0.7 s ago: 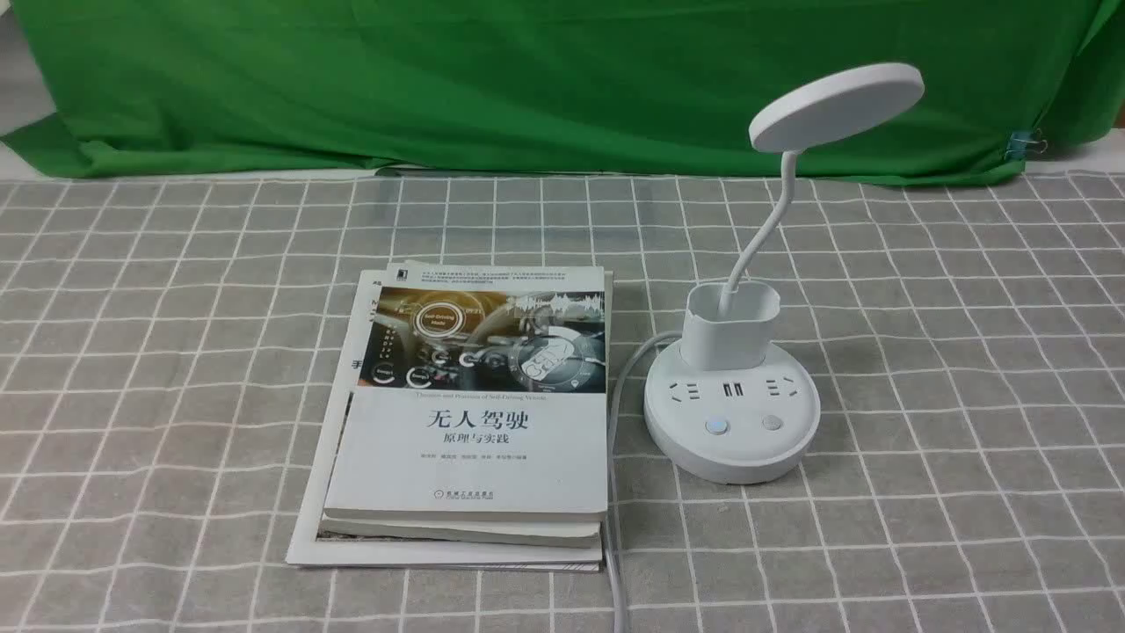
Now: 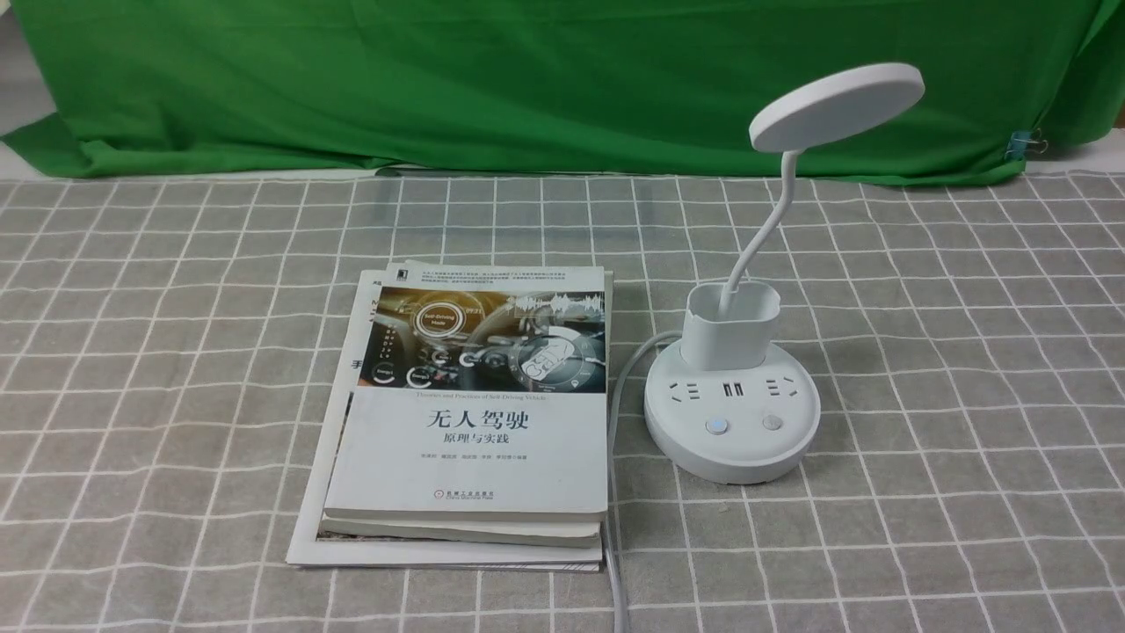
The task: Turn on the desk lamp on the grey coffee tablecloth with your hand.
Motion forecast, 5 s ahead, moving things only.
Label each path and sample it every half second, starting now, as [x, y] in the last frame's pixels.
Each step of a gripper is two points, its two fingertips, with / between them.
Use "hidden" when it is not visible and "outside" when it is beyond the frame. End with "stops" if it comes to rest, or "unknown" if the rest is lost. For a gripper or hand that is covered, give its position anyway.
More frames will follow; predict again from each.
robot's right gripper: outside outside outside [975, 434]/[979, 433] [804, 403]/[807, 402] [782, 402]/[785, 401] [770, 416]/[774, 415] [789, 373]/[793, 372] [917, 484]/[921, 482] [1004, 403]/[1014, 400] outside

